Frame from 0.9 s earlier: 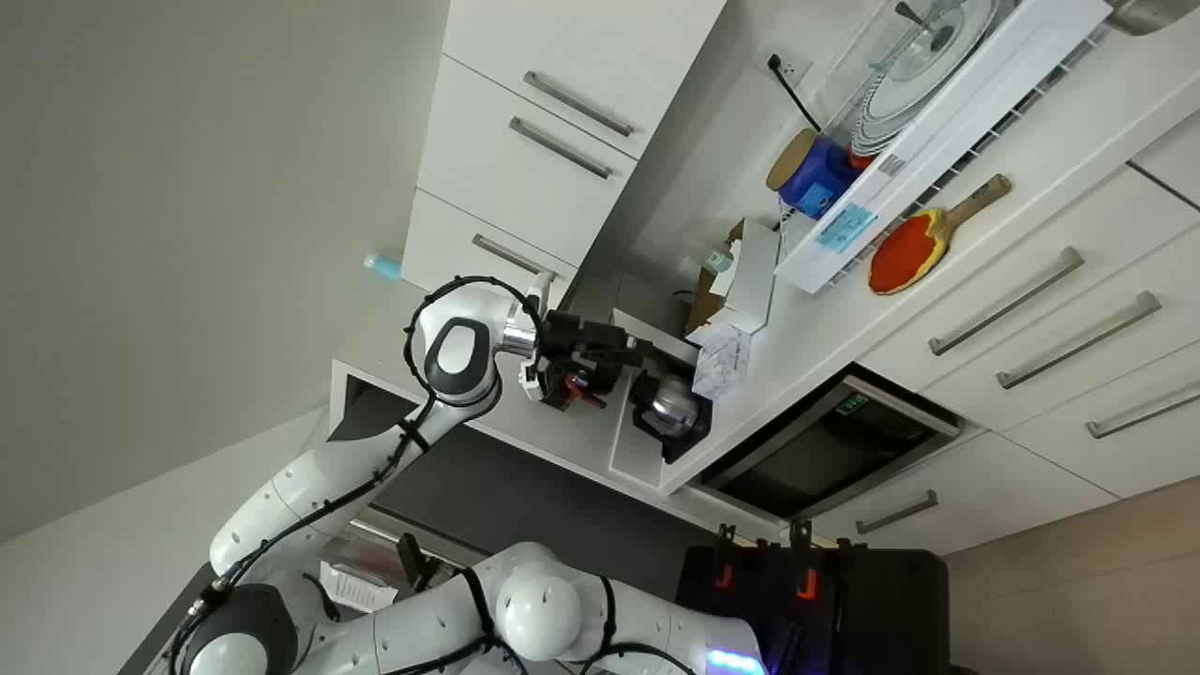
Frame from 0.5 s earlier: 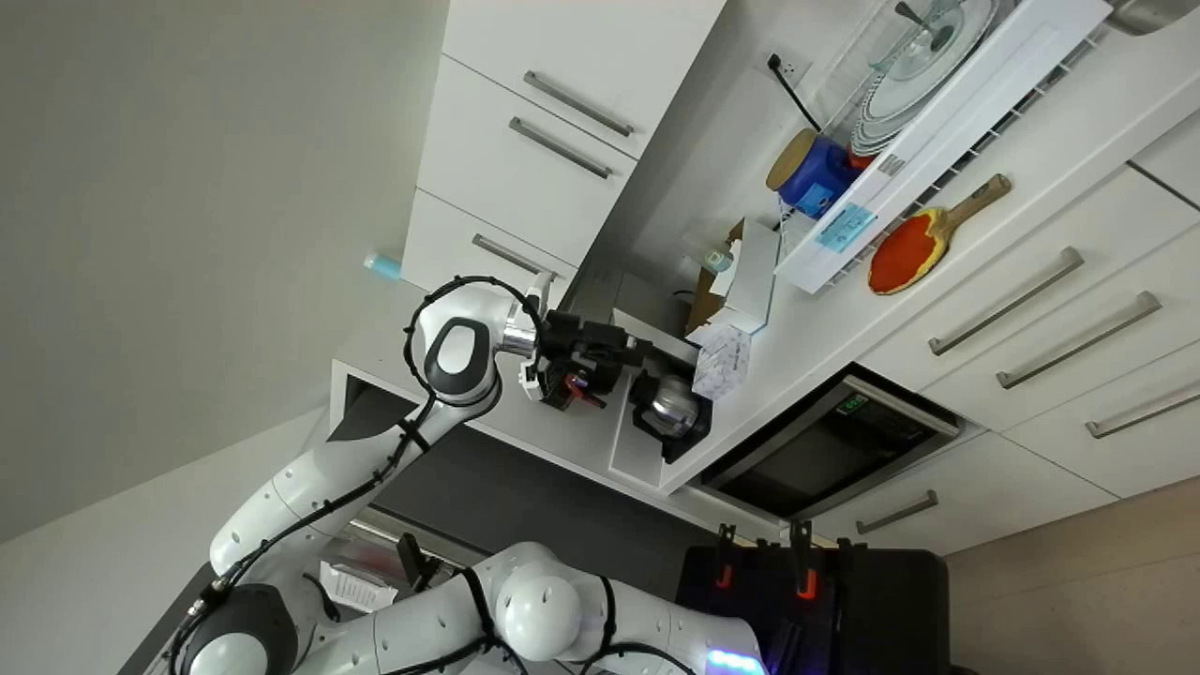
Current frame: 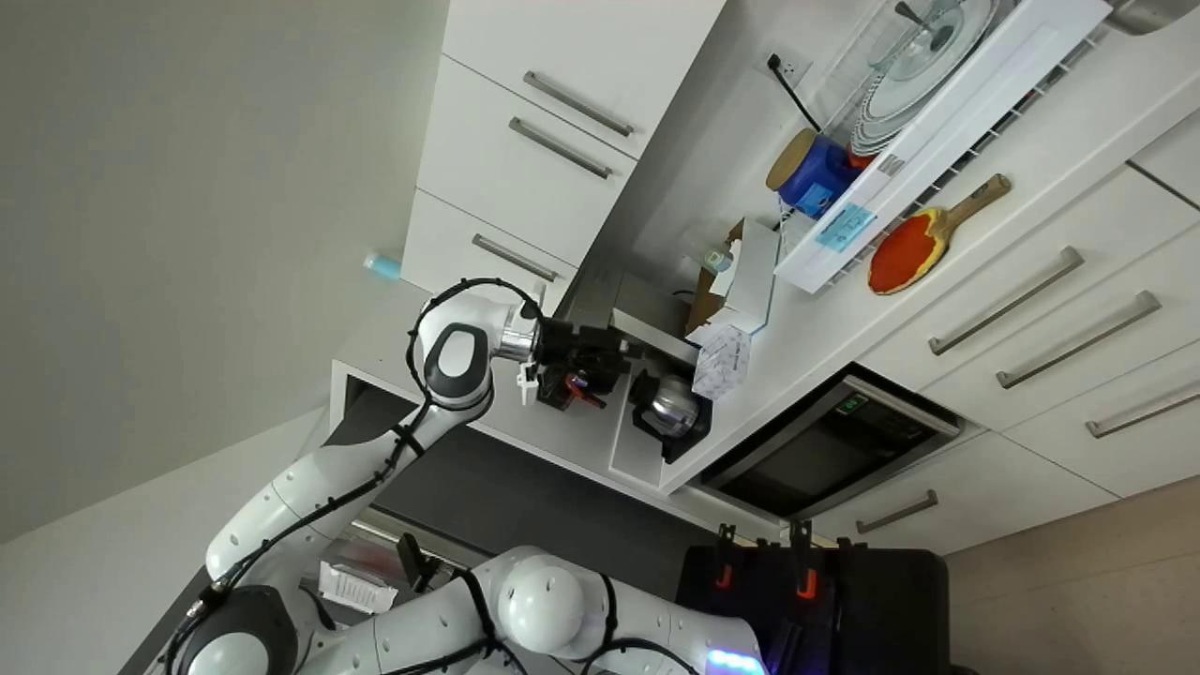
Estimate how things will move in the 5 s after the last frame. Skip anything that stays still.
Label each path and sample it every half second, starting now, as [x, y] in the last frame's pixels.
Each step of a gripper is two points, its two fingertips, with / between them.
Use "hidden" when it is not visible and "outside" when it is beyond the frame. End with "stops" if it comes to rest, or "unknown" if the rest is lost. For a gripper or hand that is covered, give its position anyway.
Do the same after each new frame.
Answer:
gripper: [642, 352]/[630, 368] [608, 398]/[592, 414] [596, 409]/[580, 424] [584, 412]/[569, 429] [565, 419]/[552, 434] [565, 412]/[550, 427] [565, 412]/[550, 427] [563, 416]/[554, 425] [553, 421]/[553, 421] [553, 414]/[553, 414] [553, 411]/[553, 412]

